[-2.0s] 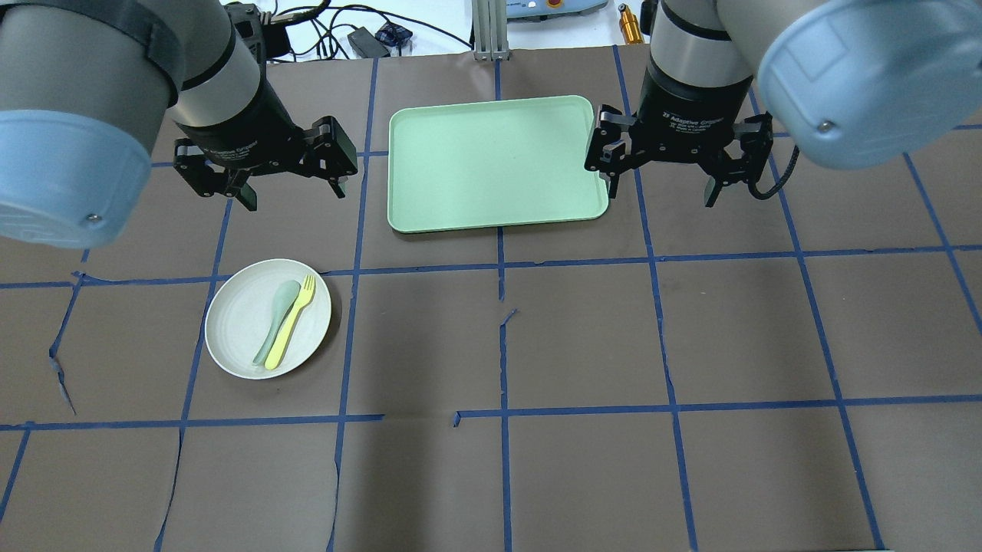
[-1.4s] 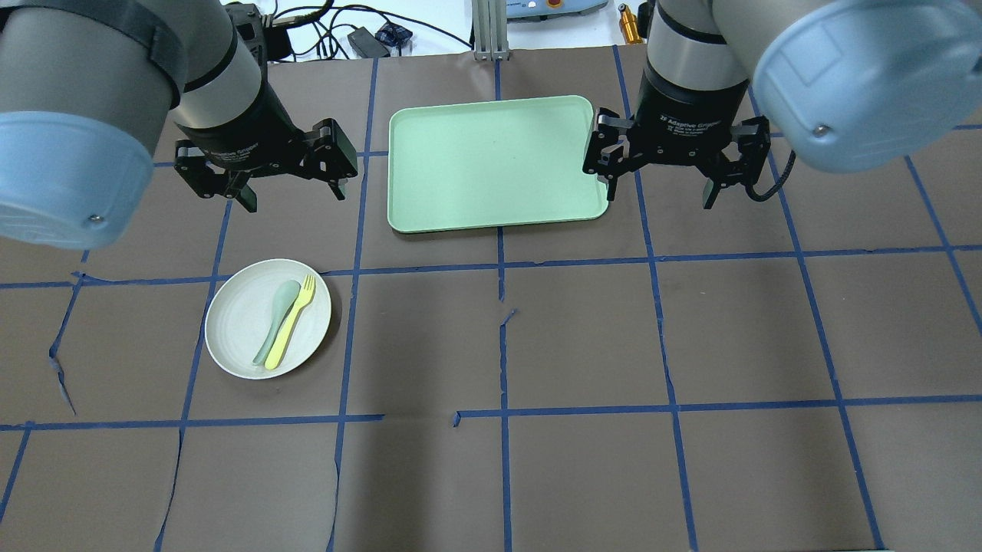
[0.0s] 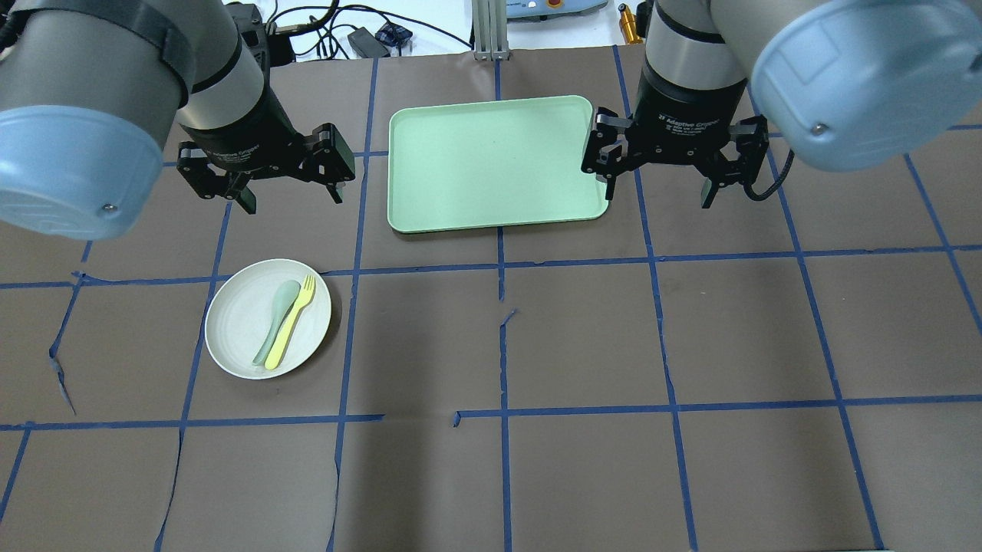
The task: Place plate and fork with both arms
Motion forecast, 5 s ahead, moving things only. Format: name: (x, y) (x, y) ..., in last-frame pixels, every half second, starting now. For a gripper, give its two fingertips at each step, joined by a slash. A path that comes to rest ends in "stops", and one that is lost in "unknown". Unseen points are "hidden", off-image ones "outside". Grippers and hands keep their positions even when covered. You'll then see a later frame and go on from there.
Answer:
white round plate: (268, 319) (268, 319) (268, 319) (268, 319) (268, 319) (268, 319) (268, 319) (290, 306) (319, 288) (387, 229) (456, 170)
yellow plastic fork: (292, 320) (292, 320) (292, 320) (292, 320) (292, 320) (292, 320) (292, 320) (311, 310) (339, 294) (404, 234) (469, 173)
pale green spoon: (276, 320) (276, 320) (276, 320) (276, 320) (276, 320) (276, 320) (276, 320) (295, 310) (322, 296) (387, 238) (453, 181)
robot's left gripper: (257, 207)/(335, 196) (243, 225)/(313, 220) (254, 274)/(308, 278) (267, 315)/(306, 319) (202, 318)/(243, 321) (175, 330)/(210, 330) (201, 329)/(220, 328) (215, 329)/(224, 328) (260, 300)/(262, 299) (325, 253)/(327, 252) (397, 196)/(399, 194)

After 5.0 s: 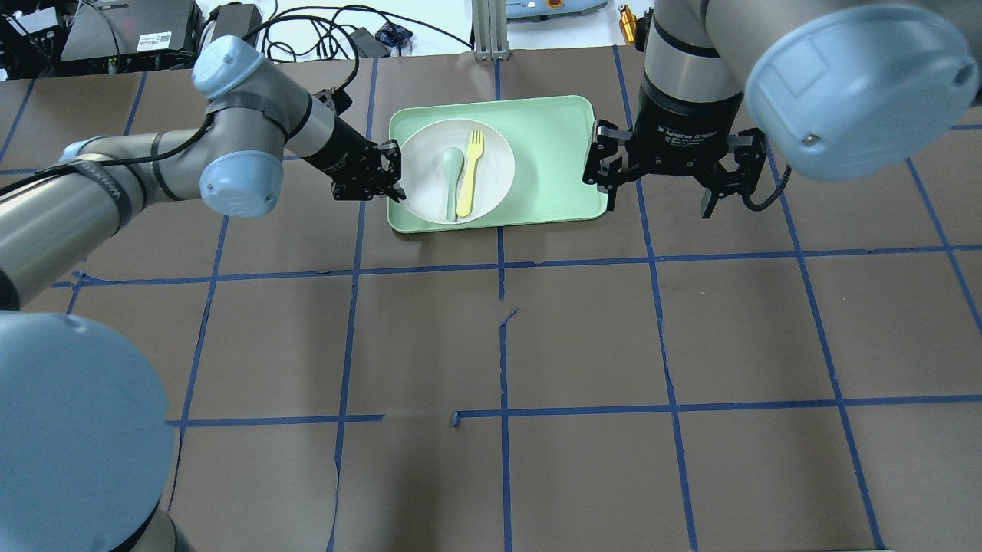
white round plate: (456, 170) (469, 167) (482, 164) stops
yellow plastic fork: (469, 173) (483, 170) (496, 166) stops
pale green spoon: (453, 181) (466, 177) (479, 174) stops
robot's left gripper: (397, 196)/(399, 194) (425, 175)/(427, 174) (434, 180)/(436, 179) (416, 176)/(440, 162) (372, 161)/(423, 139) (317, 164)/(382, 144) (285, 210)/(361, 194) (280, 220)/(357, 204) (280, 221)/(357, 204) (283, 226)/(359, 210) (285, 233)/(361, 217)
robot's right gripper: (616, 203)/(702, 211) (616, 204)/(702, 212) (615, 204)/(701, 212) (615, 204)/(701, 211) (616, 203)/(702, 211) (616, 202)/(702, 210) (619, 196)/(705, 205) (612, 178)/(696, 187) (581, 157)/(654, 163) (530, 158)/(588, 161) (513, 147)/(564, 150)

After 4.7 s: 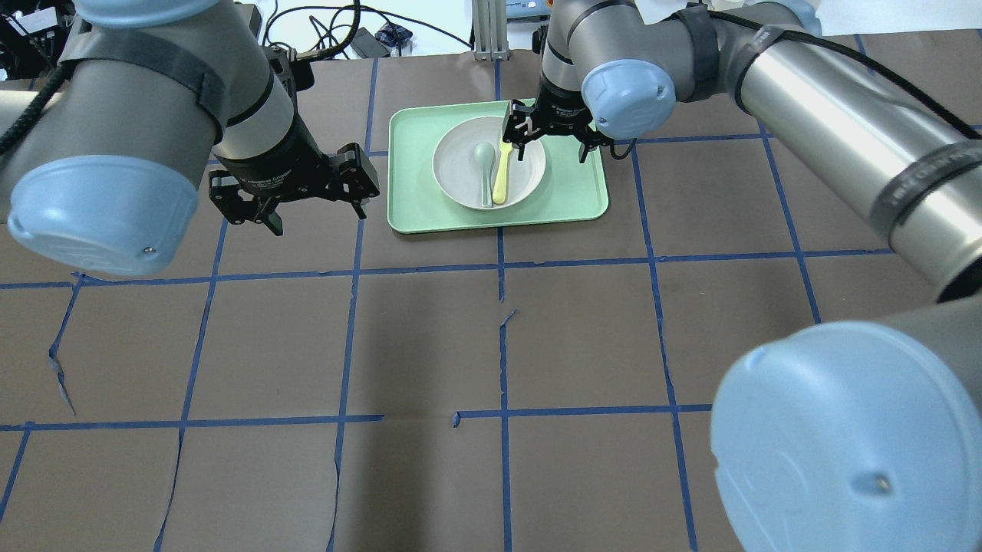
yellow plastic fork: (503, 164) (503, 164) (503, 164) (503, 164) (503, 164) (503, 164) (503, 164) (503, 164) (505, 164) (505, 162) (529, 145)
robot's right gripper: (521, 152)/(575, 155) (503, 148)/(553, 149) (491, 160)/(534, 160) (497, 167)/(528, 167) (501, 173)/(527, 173) (500, 176)/(526, 176) (501, 181)/(524, 181) (497, 184)/(519, 183) (499, 184)/(514, 184) (501, 183)/(512, 183) (519, 165)/(531, 165)

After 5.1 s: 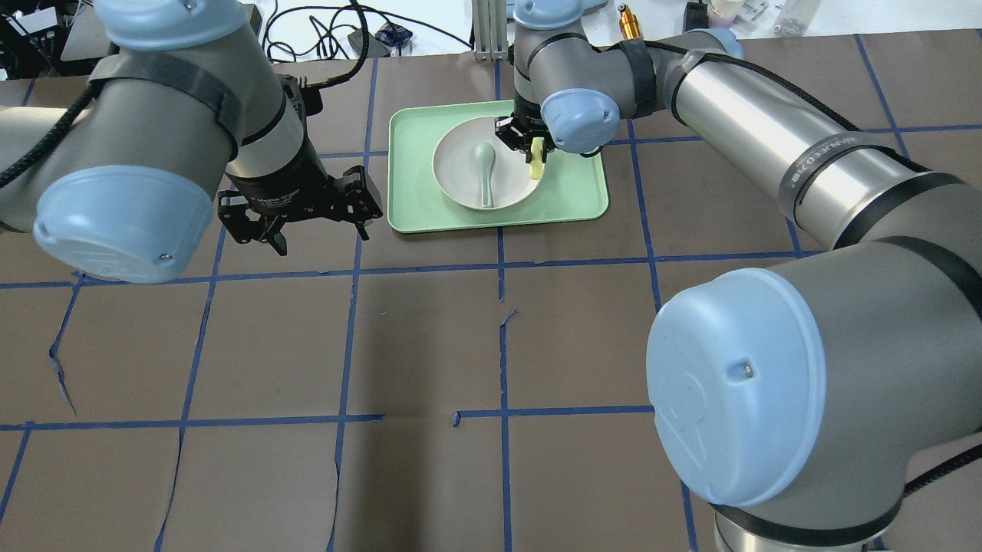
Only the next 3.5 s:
yellow plastic fork: (537, 140) (556, 150) (575, 161) stops
robot's right gripper: (532, 159)/(544, 159) (570, 169)/(582, 168) (567, 176)/(590, 174) (575, 173)/(629, 169) (634, 168)/(704, 167) (662, 193)/(746, 193) (665, 216)/(751, 216) (665, 222)/(749, 215)

